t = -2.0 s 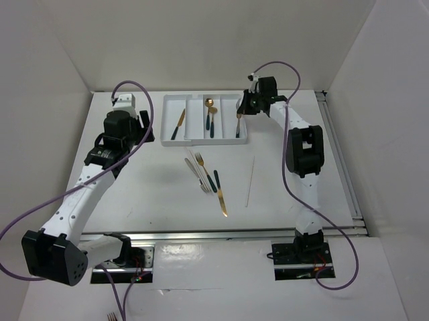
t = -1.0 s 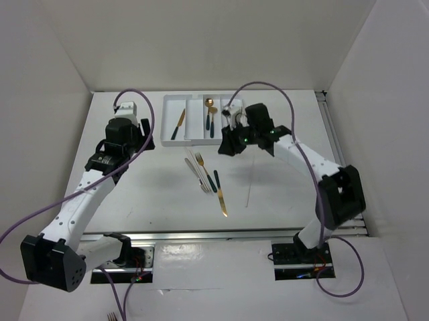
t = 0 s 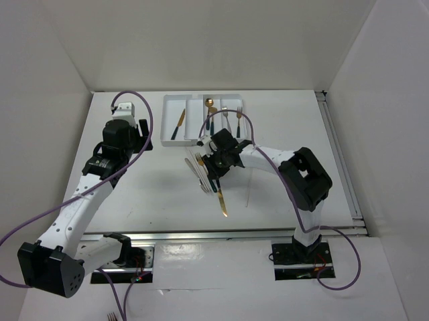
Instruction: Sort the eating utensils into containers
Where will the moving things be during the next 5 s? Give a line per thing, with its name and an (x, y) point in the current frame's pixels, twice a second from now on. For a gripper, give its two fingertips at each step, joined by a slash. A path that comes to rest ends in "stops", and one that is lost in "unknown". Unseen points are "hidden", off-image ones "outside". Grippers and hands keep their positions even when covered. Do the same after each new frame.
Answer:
gold fork with dark handle: (206, 173) (205, 172) (203, 170) (213, 153) (225, 106) (237, 113) (236, 118) stops
silver fork: (196, 176) (195, 176) (191, 179) stops
gold knife with dark handle: (221, 193) (221, 193) (224, 191) (229, 190) stops
white chopstick: (198, 169) (197, 170) (189, 173) (185, 175) stops
white chopstick: (201, 172) (200, 173) (194, 175) stops
robot's left gripper: (129, 138)/(149, 136) (129, 137)/(148, 135) (127, 137)/(147, 135) (128, 139)/(149, 137) (131, 137)/(153, 136) (132, 138)/(155, 138) (147, 143)/(166, 151) (169, 176)/(171, 181) (172, 167)/(175, 180) (179, 153)/(182, 165) (178, 158)/(179, 173)
robot's right gripper: (210, 178)/(213, 176) (206, 177)/(210, 174) (206, 173)/(206, 173) (212, 157)/(212, 157) (229, 108)/(229, 108) (233, 118)/(233, 118) (233, 120)/(239, 120) (244, 111)/(251, 110) (246, 132)/(253, 131) (249, 128)/(256, 128) (257, 129)/(263, 128)

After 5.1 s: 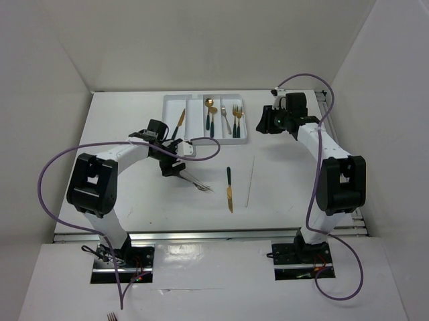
silver fork: (188, 181) (188, 181) (189, 178) (192, 170) (195, 164) stops
white chopstick: (185, 175) (185, 175) (186, 173) (188, 168) (190, 160) (197, 142) (208, 103) (203, 96) (198, 99) (194, 108) (195, 115)
white chopstick: (193, 176) (193, 176) (194, 176) (198, 166) (204, 149) stops
robot's left gripper: (177, 159)/(179, 175) (178, 160)/(178, 175) (179, 162)/(180, 175) (183, 162)/(183, 164) (181, 166)/(182, 167) (192, 151)/(193, 153) (208, 105)/(210, 105) (203, 107)/(205, 107) (196, 103)/(198, 103) (193, 113)/(194, 113) (190, 127)/(201, 127)

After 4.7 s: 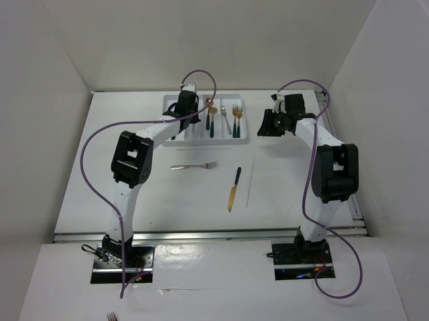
silver fork: (194, 166) (194, 166) (194, 166) (194, 166) (194, 166) (194, 164) (203, 162) (242, 130) (237, 120) (234, 117) (233, 119)
white chopstick: (194, 110) (195, 119) (195, 119) (195, 119) (195, 119) (195, 119) (195, 119) hidden (195, 119) stops
robot's left gripper: (194, 117)/(196, 117) (189, 126)/(198, 127) (186, 127)/(193, 132) (179, 152)/(185, 159) (186, 164)/(191, 172) (190, 162)/(192, 166) (198, 171)/(198, 171) (241, 127)/(241, 127) (235, 119)/(235, 119) (231, 113)/(231, 113) (225, 121)/(231, 120)
robot's right gripper: (258, 134)/(263, 134) (258, 134)/(263, 134) (255, 135)/(259, 135) (240, 141)/(244, 139) (248, 138)/(252, 136) (255, 136)/(259, 135) (261, 135)/(265, 135) (276, 135)/(287, 136) (274, 133)/(283, 136) stops

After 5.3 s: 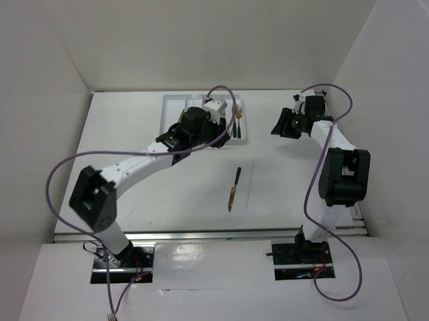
gold knife with dark handle: (234, 189) (234, 189) (234, 189) (234, 189) (234, 189) (232, 190) (230, 192) (210, 145) (187, 103) (171, 102) (174, 117)
robot's left gripper: (224, 135)/(229, 137) (199, 154)/(204, 156) (179, 140)/(184, 140) (170, 137)/(175, 136) (159, 138)/(164, 137) (154, 137)/(159, 136) (153, 137)/(157, 136) (144, 145)/(151, 142) (131, 137)/(139, 134) (128, 137)/(137, 134) (128, 137)/(137, 135)
robot's right gripper: (272, 132)/(281, 135) (257, 148)/(261, 142) (253, 176)/(248, 166) (244, 175)/(238, 167) (241, 175)/(234, 168) (244, 179)/(240, 175) (246, 183)/(244, 181) (228, 146)/(227, 143) (199, 114)/(200, 114) (169, 116)/(170, 117) (175, 127)/(176, 128)

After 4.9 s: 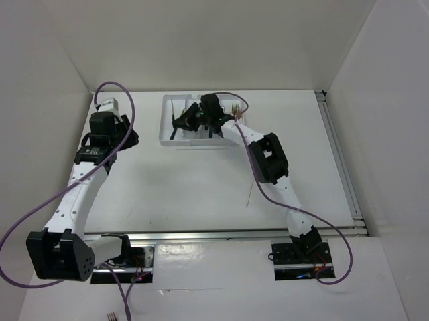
gold knife with dark handle: (173, 115) (170, 122) hidden hidden (166, 124) stops
white chopstick: (204, 149) (204, 149) (204, 149) (204, 149) (204, 149) (204, 149) (204, 150) (203, 159) (201, 166) stops
robot's left gripper: (128, 137)/(137, 134) (128, 140)/(139, 137) (163, 150)/(171, 154) (190, 151)/(195, 159) (198, 144)/(201, 155) (199, 145)/(202, 155) (201, 147)/(203, 157) (201, 160)/(202, 167) (194, 156)/(196, 168) (191, 147)/(192, 158) (190, 160)/(189, 171)
robot's right gripper: (173, 124)/(174, 125) (173, 128)/(176, 131) (180, 120)/(184, 119) (253, 98)/(258, 96) (270, 106)/(274, 105) (271, 106)/(275, 105) (272, 109)/(276, 108) stops

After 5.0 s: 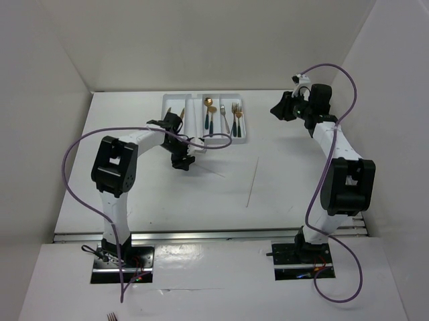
white chopstick: (201, 166) (202, 163) (202, 165) (206, 145) (204, 113) (198, 110) (194, 113) (192, 118) stops
robot's left gripper: (190, 160)/(189, 171) (194, 162)/(194, 162) (192, 169)/(192, 169) (203, 151)/(203, 151) (202, 116)/(202, 116) (193, 114)/(193, 114) (190, 117)/(192, 116) (184, 118)/(197, 116) (159, 115)/(179, 116) (147, 120)/(170, 122) (145, 124)/(168, 126)
robot's right gripper: (271, 110)/(275, 109) (272, 110)/(275, 109) (273, 110)/(275, 109) (272, 110)/(275, 109) (272, 111)/(274, 110) (272, 111)/(275, 110) (271, 116)/(274, 116) (249, 152)/(251, 151) (243, 181)/(248, 180) (246, 192)/(254, 193) (251, 192)/(256, 193)

